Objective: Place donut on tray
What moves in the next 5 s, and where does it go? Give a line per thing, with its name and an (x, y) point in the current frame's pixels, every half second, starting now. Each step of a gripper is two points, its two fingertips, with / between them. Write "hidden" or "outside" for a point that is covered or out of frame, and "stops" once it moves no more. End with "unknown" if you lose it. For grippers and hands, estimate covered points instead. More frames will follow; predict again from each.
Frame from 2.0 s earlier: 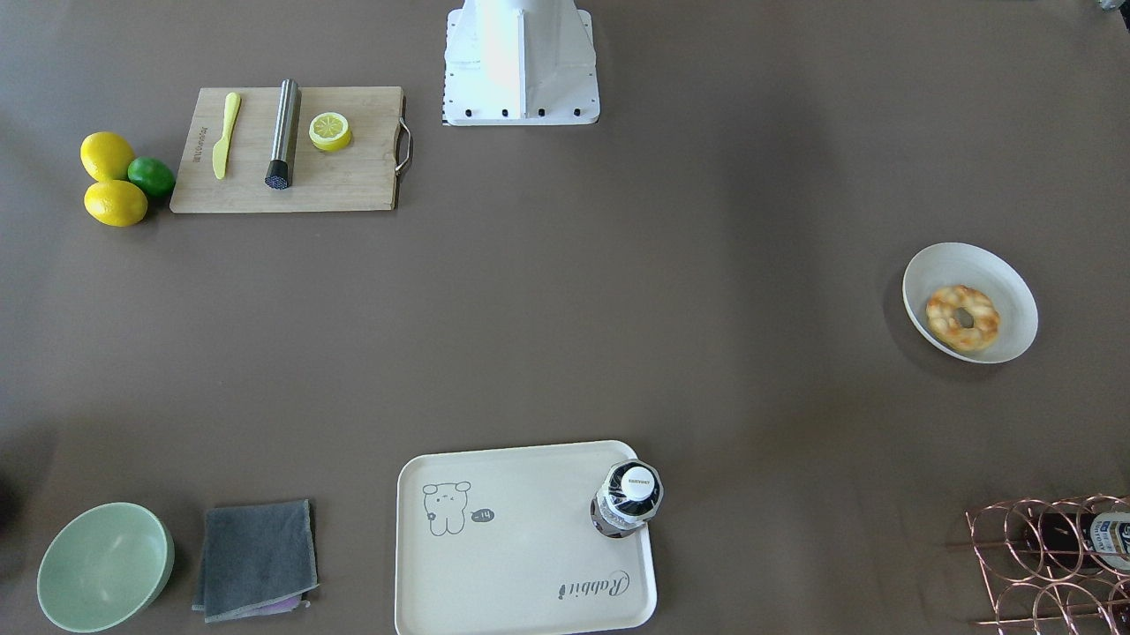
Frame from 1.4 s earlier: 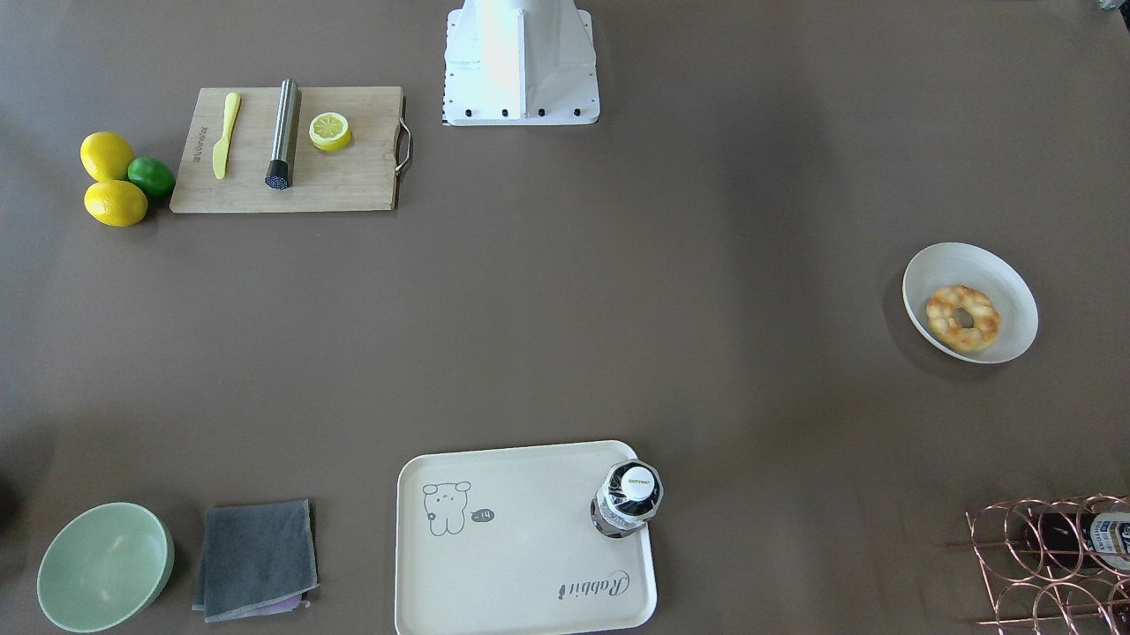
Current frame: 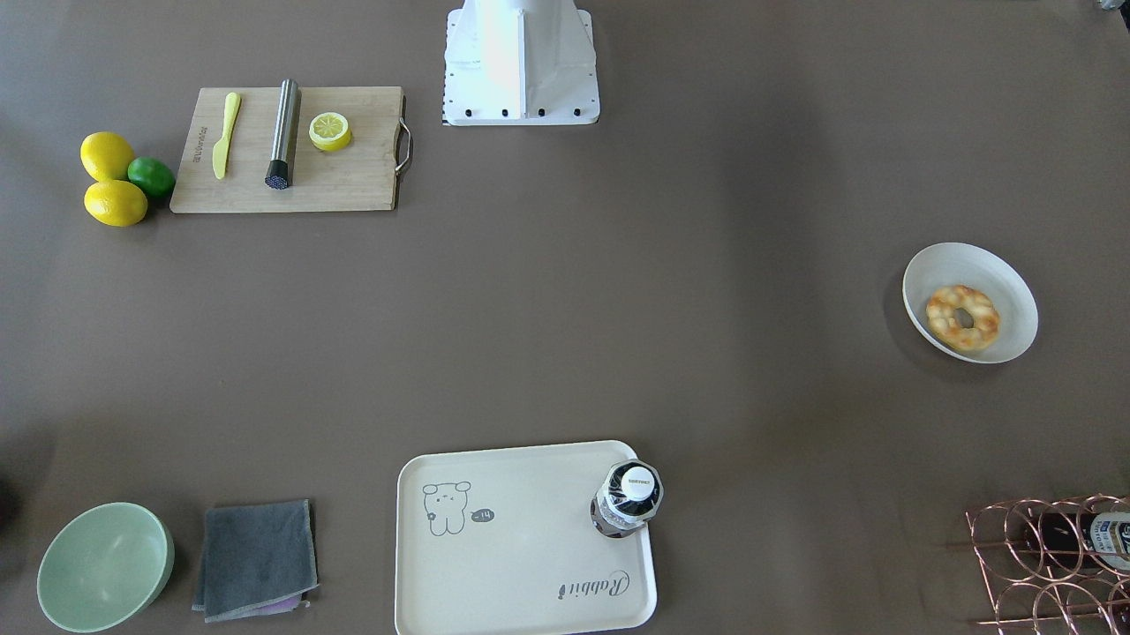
white bowl: (969, 303) (969, 303) (969, 303) (969, 303) (969, 303) (969, 303) (969, 303) (969, 303) (947, 314) (853, 300) (760, 287)
golden twisted donut: (962, 317) (962, 317) (962, 317) (962, 317) (962, 317) (962, 317) (962, 317) (962, 317) (938, 327) (843, 316) (749, 306)
robot's left gripper: outside outside outside outside outside/(1086, 229) (1103, 298)/(1045, 297) (1060, 314)/(1009, 314) (1045, 314)/(1015, 314) (1013, 316)/(1010, 316) (988, 309)/(986, 309) (837, 277)/(835, 277)
robot's right gripper: outside outside outside outside outside outside outside outside outside outside (9, 302)/outside

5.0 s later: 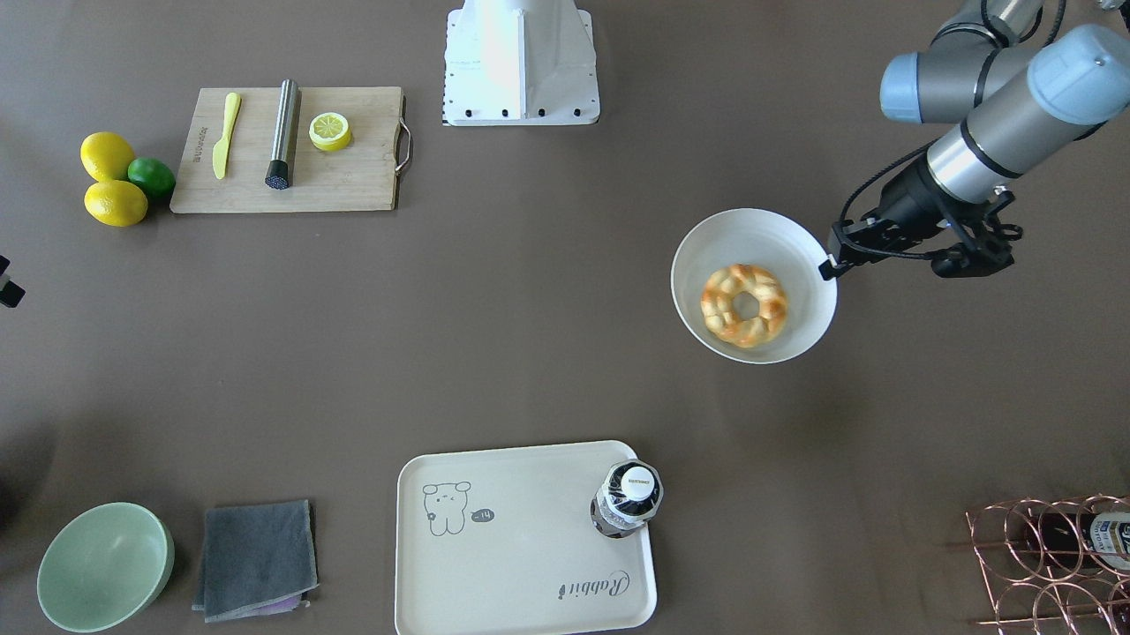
white bowl: (754, 286) (603, 271) (546, 256) (498, 242) (451, 227) (447, 222) (447, 218) (445, 244) (452, 325) (462, 431) (473, 537)
golden twisted donut: (743, 305) (601, 295) (545, 281) (499, 266) (452, 252) (448, 247) (448, 244) (447, 270) (449, 350) (453, 454) (457, 558)
robot's left gripper: (826, 276)/(824, 276) (677, 253)/(674, 253) (566, 221)/(564, 221) (528, 206)/(526, 206) (524, 201)/(521, 201) (520, 195)/(518, 196) (521, 192)/(517, 192) (549, 186)/(509, 193) (595, 176)/(538, 188) (600, 177)/(542, 190) (603, 181)/(545, 194)
robot's right gripper: (18, 303)/outside (198, 288)/(134, 283) (310, 254)/(249, 251) (377, 220)/(319, 217) (394, 211)/(345, 208) (389, 210)/(361, 208) (383, 200)/(379, 200) (381, 209)/(379, 209) (392, 292)/(390, 291) (432, 404)/(430, 402) (448, 474)/(446, 472)

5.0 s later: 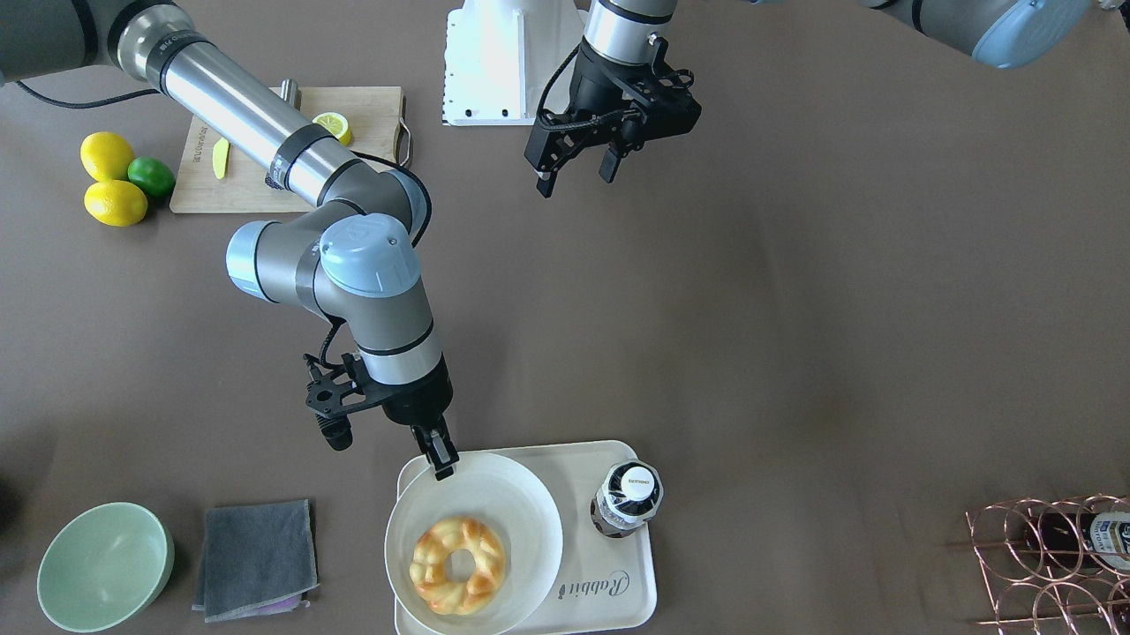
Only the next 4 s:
white bowl: (473, 543) (486, 547) (499, 550) stops
golden twisted donut: (457, 564) (470, 569) (483, 573) stops
robot's left gripper: (603, 181)/(546, 194) (607, 184)/(550, 198) (609, 186)/(552, 200) (670, 223)/(609, 239) (807, 253)/(736, 258) (1032, 249)/(954, 240) outside/(1096, 200) outside outside
robot's right gripper: (447, 478)/(446, 475) (465, 492)/(464, 489) (488, 494)/(472, 471) (457, 486)/(407, 444) (178, 451)/(109, 436) outside outside outside outside

